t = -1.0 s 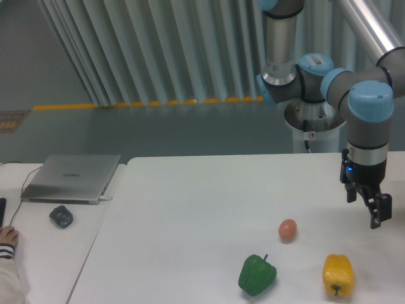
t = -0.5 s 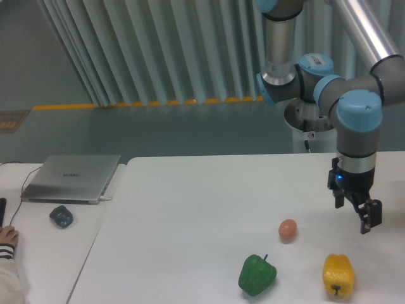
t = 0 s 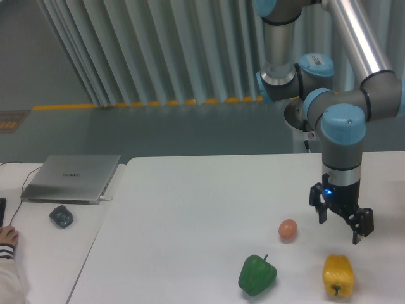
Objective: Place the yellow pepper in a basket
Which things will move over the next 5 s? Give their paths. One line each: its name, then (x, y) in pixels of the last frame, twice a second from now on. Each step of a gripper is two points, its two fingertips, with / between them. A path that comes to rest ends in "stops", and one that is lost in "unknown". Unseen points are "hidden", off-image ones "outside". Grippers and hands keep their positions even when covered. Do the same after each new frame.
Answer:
yellow bell pepper: (339, 275) (339, 275) (339, 275) (339, 275) (339, 275) (336, 272) (340, 255) (355, 232) hidden hidden hidden
gripper: (358, 242)/(326, 223) (359, 256)/(319, 246) (353, 268)/(313, 261) (358, 277)/(317, 269) (362, 279)/(321, 271) (351, 279)/(326, 273) (347, 262)/(335, 258) (371, 232)/(361, 224) outside outside outside

